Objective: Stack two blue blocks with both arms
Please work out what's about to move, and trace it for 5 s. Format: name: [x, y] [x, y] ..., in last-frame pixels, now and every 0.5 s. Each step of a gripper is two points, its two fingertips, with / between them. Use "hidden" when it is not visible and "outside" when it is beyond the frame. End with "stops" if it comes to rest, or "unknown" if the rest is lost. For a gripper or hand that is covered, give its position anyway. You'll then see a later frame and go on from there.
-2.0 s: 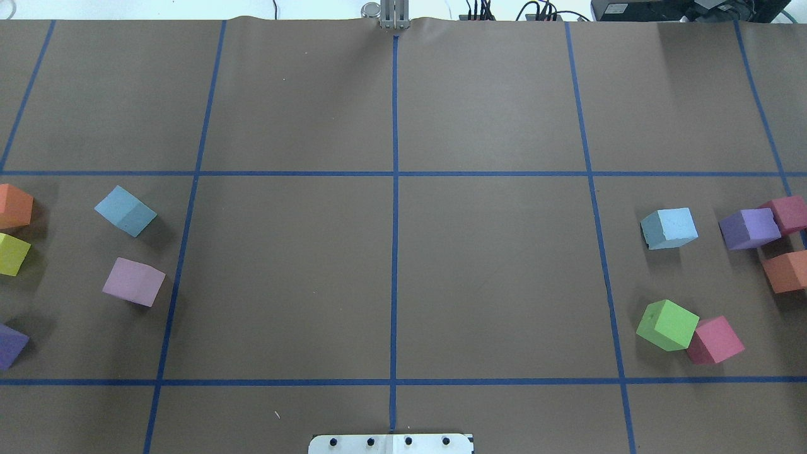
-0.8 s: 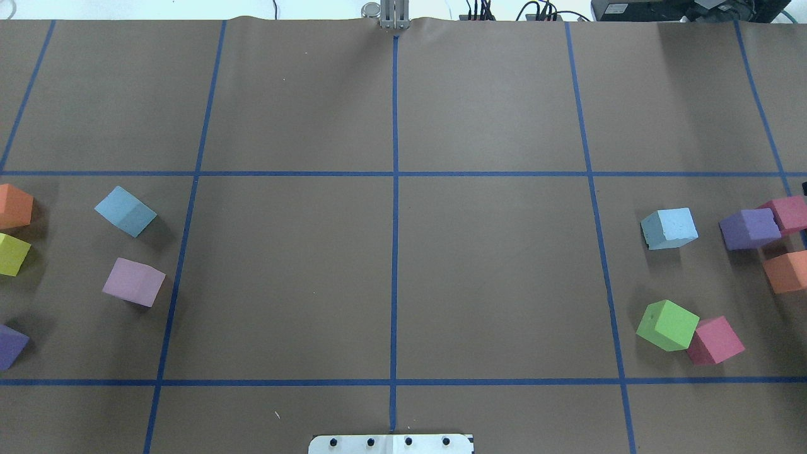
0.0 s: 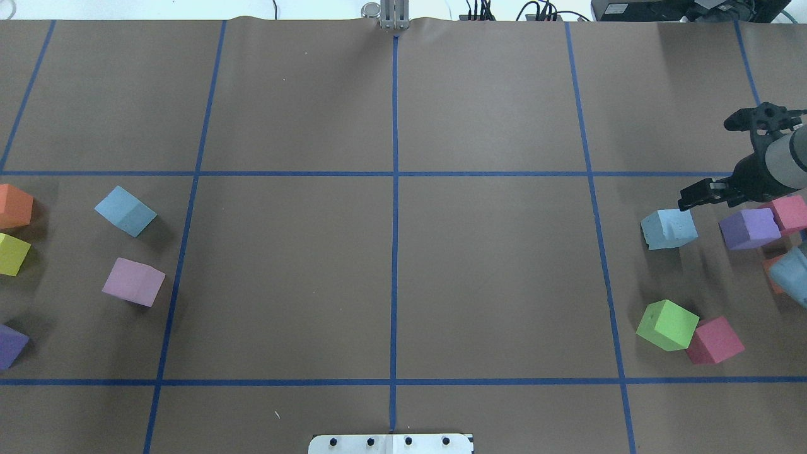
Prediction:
light blue block: [668, 228] [668, 228] [668, 228] [653, 221] [595, 199] [495, 199] [401, 223] [390, 245] stops
robot's right gripper: [680, 206]/[724, 202] [652, 220]/[695, 214] [645, 237]/[688, 229] [642, 241]/[671, 235] [568, 207]/[598, 203] [443, 212]/[475, 212] [378, 241]/[409, 241] [375, 255]/[405, 255] [377, 261]/[408, 260] [367, 256]/[413, 255] [371, 203]/[422, 204]

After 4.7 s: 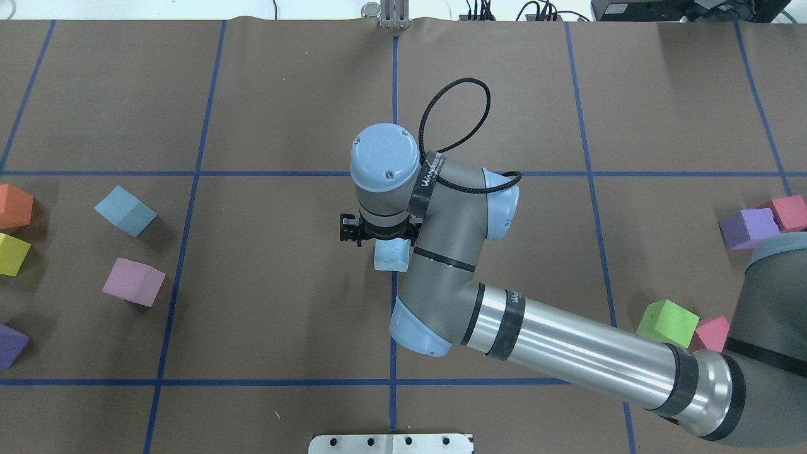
robot's left gripper: outside outside outside outside outside [36, 159]/[71, 177] [84, 183]/[118, 206] [95, 196]/[128, 218] [104, 199]/[137, 220] [113, 208]/[144, 228] [129, 209]/[150, 222]
robot's right gripper: [362, 242]/[410, 241] [405, 169]/[457, 170] [568, 131]/[618, 120] [771, 149]/outside outside outside stops

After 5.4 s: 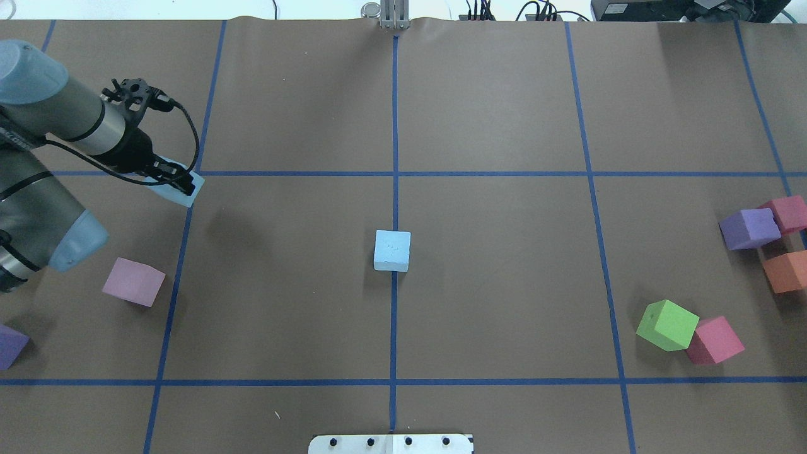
light blue block: [174, 183] [282, 192] [372, 226] [396, 248] [392, 240] stops
robot's left gripper: [167, 187]/[189, 196] [270, 193]/[297, 194] [357, 230]/[388, 231] [388, 250]/[417, 252] [382, 244]/[411, 247] [377, 240]/[406, 242] [376, 243]/[405, 244] [378, 244]/[407, 245] [372, 243]/[413, 245] [369, 230]/[420, 231] [312, 196]/[369, 198]

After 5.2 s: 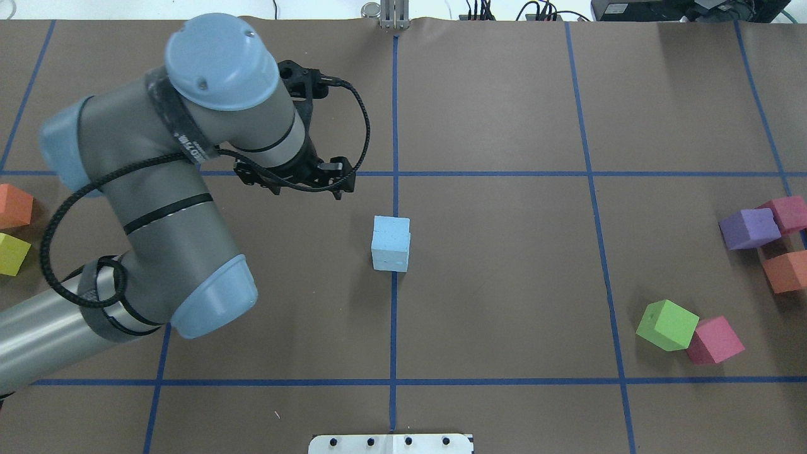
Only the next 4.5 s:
robot's left gripper: [254, 181]/[310, 188] [102, 142]/[157, 150] outside outside outside outside outside stops

